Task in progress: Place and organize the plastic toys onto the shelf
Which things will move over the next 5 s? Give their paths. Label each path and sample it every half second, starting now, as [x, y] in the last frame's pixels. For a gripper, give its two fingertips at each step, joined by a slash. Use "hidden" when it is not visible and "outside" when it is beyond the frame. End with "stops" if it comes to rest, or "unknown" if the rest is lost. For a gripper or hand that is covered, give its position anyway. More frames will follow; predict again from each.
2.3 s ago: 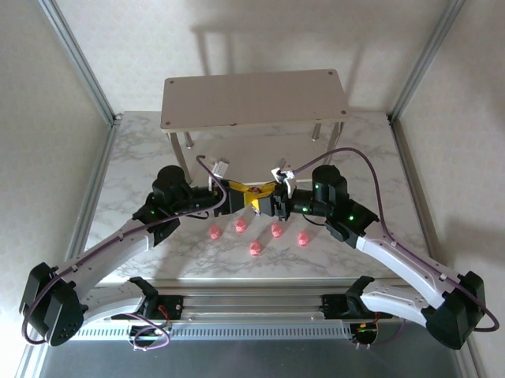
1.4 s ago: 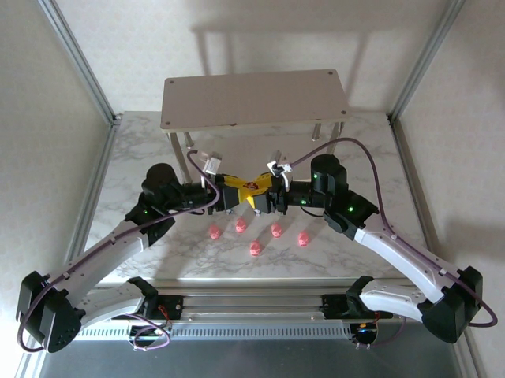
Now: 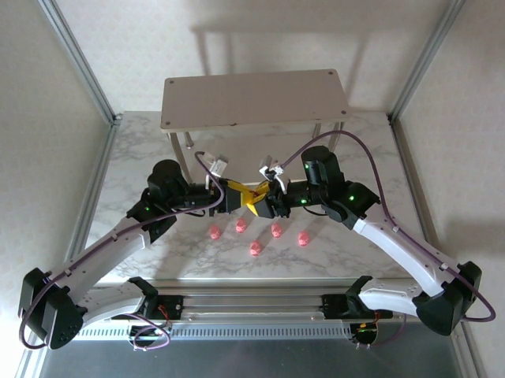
robot's left gripper: [252, 194]/[253, 197] [254, 189]/[255, 191] [250, 179]/[251, 181] [256, 172]/[259, 174] [277, 179]/[280, 181] [292, 172]/[294, 174] [296, 163]/[297, 166] [298, 166]/[299, 169] stops
robot's right gripper: [246, 206]/[249, 199] [242, 209]/[249, 193] [259, 206]/[272, 180] [298, 172]/[325, 163] [325, 162]/[357, 163] [337, 161]/[371, 163] [335, 160]/[369, 161] stops

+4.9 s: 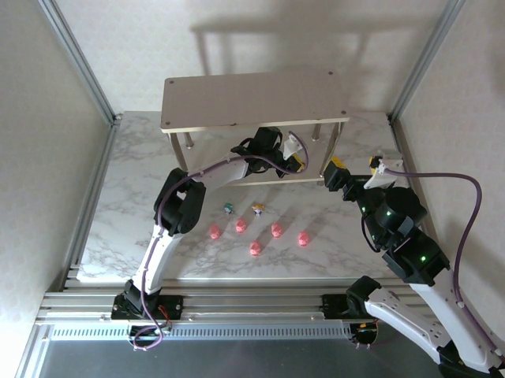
robot's left gripper: [300, 163]/[301, 166] [300, 163]/[301, 166] [299, 163]/[301, 166] [299, 162]/[302, 167] [299, 162]/[302, 167] [298, 162]/[302, 168] [297, 161]/[302, 169] [295, 159]/[302, 169] [289, 164]/[296, 174] [277, 166]/[284, 177] [256, 185]/[264, 197]

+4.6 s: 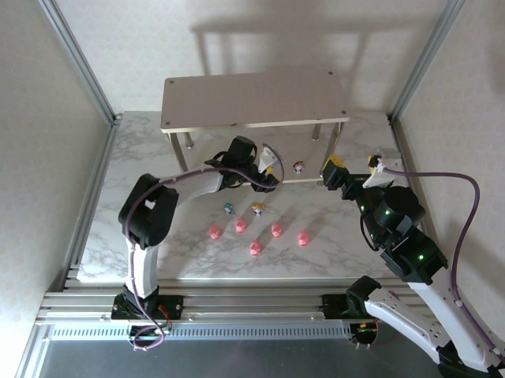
robot's left gripper: [271, 171]/[279, 182] [256, 188]/[264, 200] [253, 197]/[261, 208] [252, 199]/[261, 211] [251, 201]/[260, 212] [250, 202]/[259, 213] [251, 204]/[259, 215] [252, 204]/[260, 215] [254, 204]/[260, 212] [257, 206]/[261, 210] [259, 200]/[262, 204]
robot's right gripper: [333, 156]/[368, 157] [337, 166]/[371, 167] [339, 170]/[373, 170] [340, 170]/[373, 171] [340, 170]/[374, 171] [341, 169]/[374, 170] [341, 169]/[374, 170] [338, 167]/[372, 168] stops

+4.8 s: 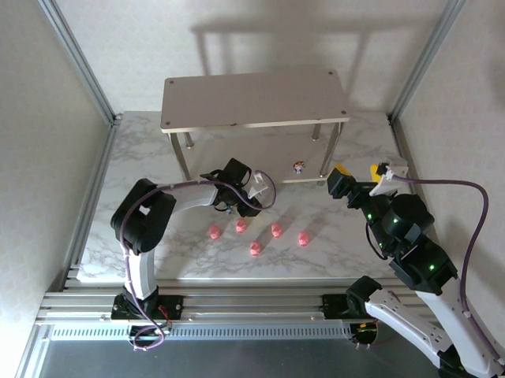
robot's left gripper: [257, 205]/[260, 210] [267, 177]/[270, 181] [269, 168]/[273, 172] [268, 168]/[273, 172] [267, 168]/[271, 172] [266, 166]/[270, 169] [266, 164]/[271, 169] [265, 164]/[272, 170] [263, 163]/[273, 172] [258, 162]/[268, 171] [244, 171]/[256, 181]

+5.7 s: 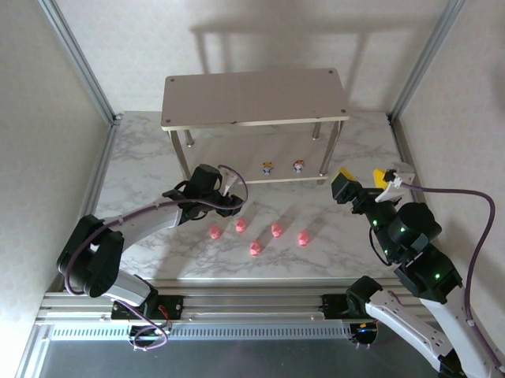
robot's left gripper: [228, 194]/[240, 201] [214, 188]/[225, 190] [196, 189]/[209, 190] [189, 189]/[202, 189] [183, 187]/[196, 186] [183, 186]/[196, 185] [183, 186]/[196, 185] [184, 186]/[196, 185] [183, 186]/[196, 185] [183, 187]/[198, 186] [202, 197]/[217, 199]
robot's right gripper: [340, 169]/[372, 170] [315, 184]/[324, 184] [253, 217]/[257, 215] [231, 212]/[232, 212] [229, 215]/[230, 214] [232, 212]/[233, 212] [236, 211]/[236, 211] [236, 208]/[236, 208] [237, 206]/[237, 206] [237, 203]/[238, 203] [249, 189]/[266, 185]

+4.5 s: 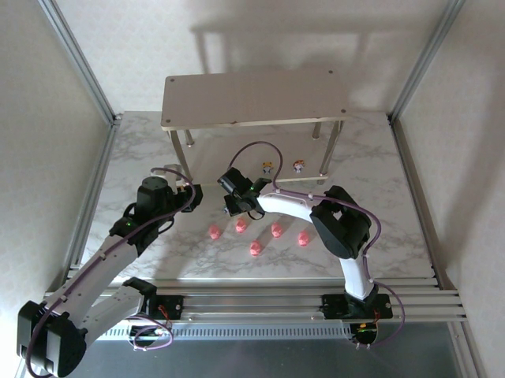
robot's left gripper: [183, 187]/[198, 186] [201, 197]/[216, 198] [209, 208]/[225, 213] [218, 193]/[234, 201] [215, 196]/[231, 204] [218, 201]/[233, 209] [219, 202]/[233, 210] [220, 197]/[234, 205] [224, 201]/[235, 208] [227, 203]/[234, 207] [229, 190]/[235, 195]
robot's right gripper: [237, 203]/[238, 203] [249, 189]/[265, 185] [275, 183]/[298, 179] [283, 182]/[307, 177] [291, 181]/[316, 176] stops

